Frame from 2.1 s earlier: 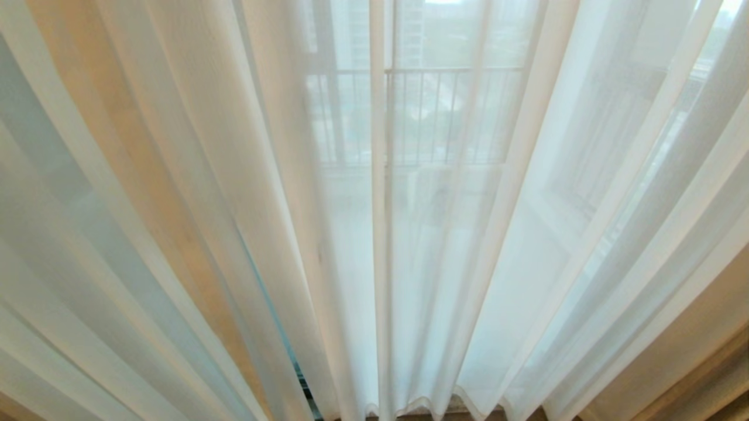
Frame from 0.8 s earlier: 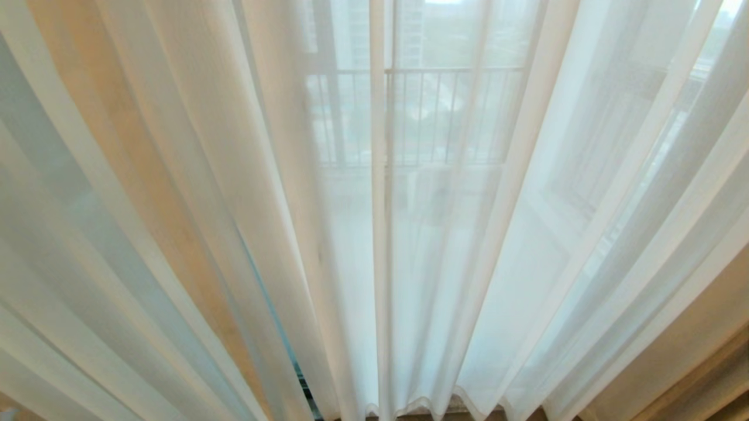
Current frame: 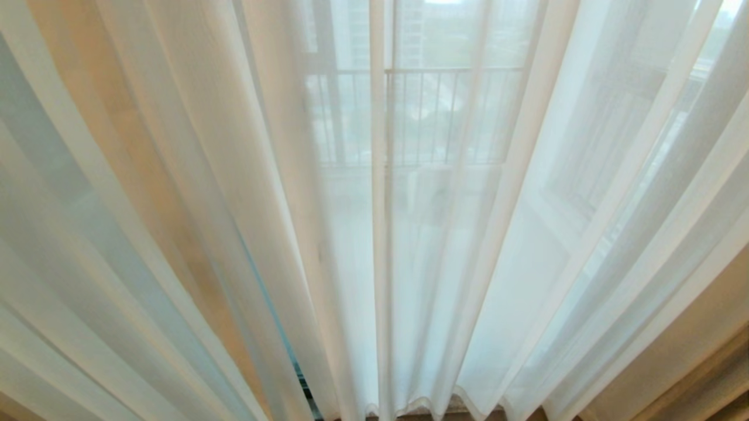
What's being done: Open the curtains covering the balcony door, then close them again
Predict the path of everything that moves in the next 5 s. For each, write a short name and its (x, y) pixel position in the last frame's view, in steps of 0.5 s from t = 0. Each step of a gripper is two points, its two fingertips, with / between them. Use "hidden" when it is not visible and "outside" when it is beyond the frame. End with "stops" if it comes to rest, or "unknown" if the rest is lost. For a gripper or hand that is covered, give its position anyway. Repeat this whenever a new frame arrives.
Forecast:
left gripper: outside (33, 221)/(0, 228) (53, 160)/(0, 166) (84, 133)/(4, 136) (120, 114)/(31, 114) (150, 109)/(69, 110) (165, 115)/(89, 115) (180, 120)/(110, 121) (186, 119)/(122, 121) (185, 111)/(128, 116) (178, 105)/(136, 110)

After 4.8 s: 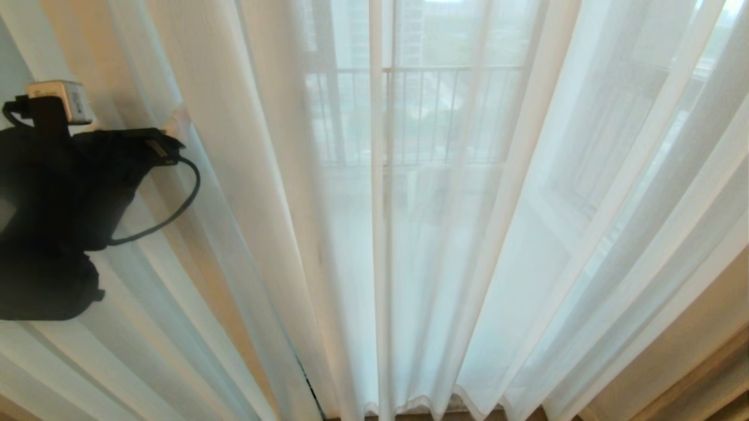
white sheer curtain: (122, 243) (120, 245) (116, 247) (107, 254) (98, 264) (94, 264) (96, 263) (102, 259) (111, 248) (117, 240) (126, 234)
left gripper: (184, 106)/(131, 112) (170, 102)/(144, 106) (149, 97)/(141, 99) (117, 91)/(110, 93) (81, 89)/(74, 90) (70, 89)/(63, 91) stops

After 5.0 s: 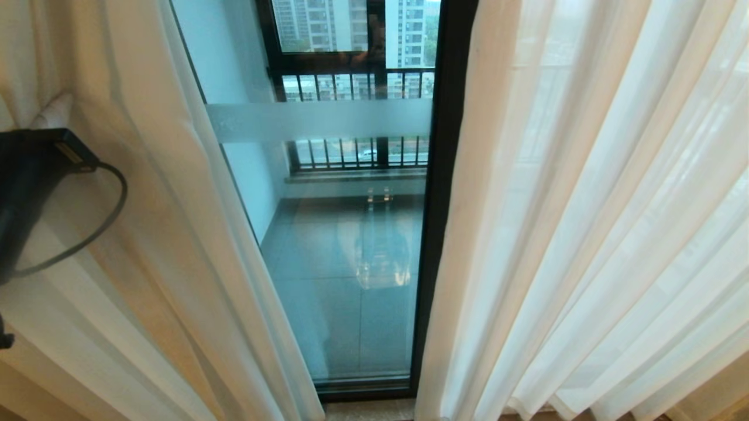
white sheer curtain: (126, 234) (134, 227) (145, 222) (154, 220) (157, 219) (154, 220) (152, 220) (151, 220) (156, 219) (146, 223) (125, 232)
left gripper: (70, 95)/(63, 95) (73, 96)/(66, 96) (74, 97)/(67, 97) (72, 97)/(64, 97) (71, 97)/(64, 97) (70, 98)/(63, 98) (70, 88)/(62, 88) (67, 71)/(55, 72) outside outside outside

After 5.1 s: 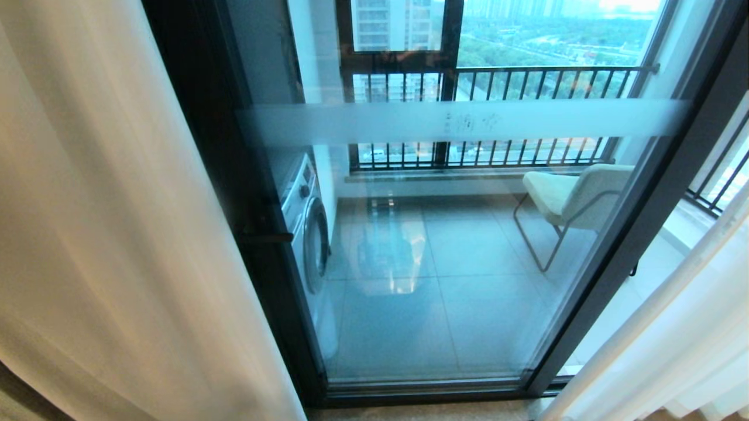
white sheer curtain: (118, 235) (86, 260) (80, 279) (76, 293) (74, 304) (72, 316) (76, 316) (80, 309) stops

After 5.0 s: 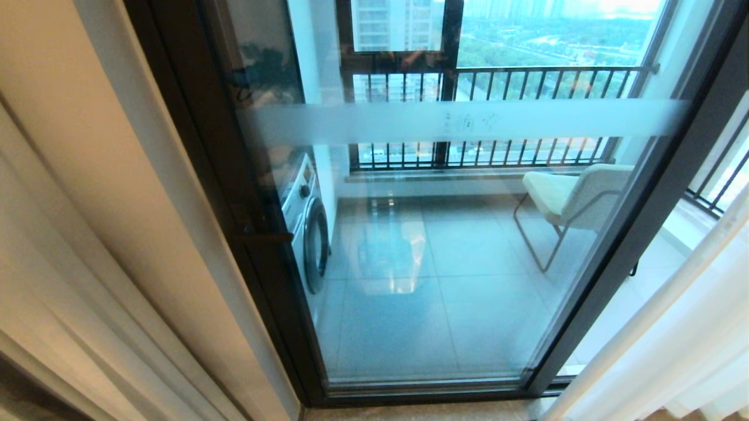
left gripper: outside outside (38, 268)/(0, 273) (73, 342)/(7, 350) (102, 412)/(35, 420) outside outside outside outside outside outside

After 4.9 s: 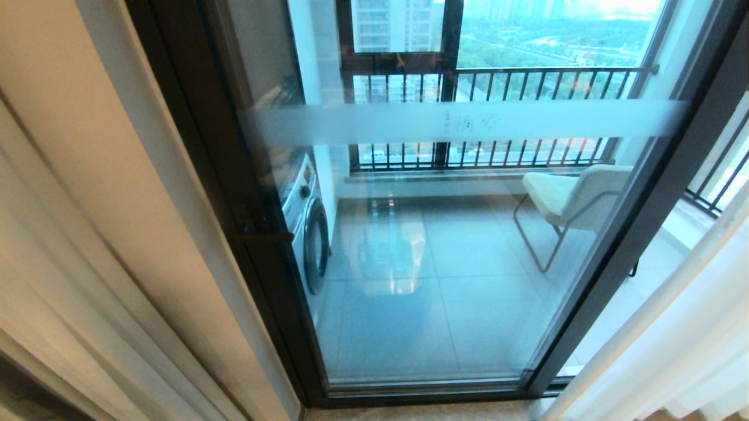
white sheer curtain: (80, 309) (80, 308) (71, 333) (64, 355) (59, 365) stops

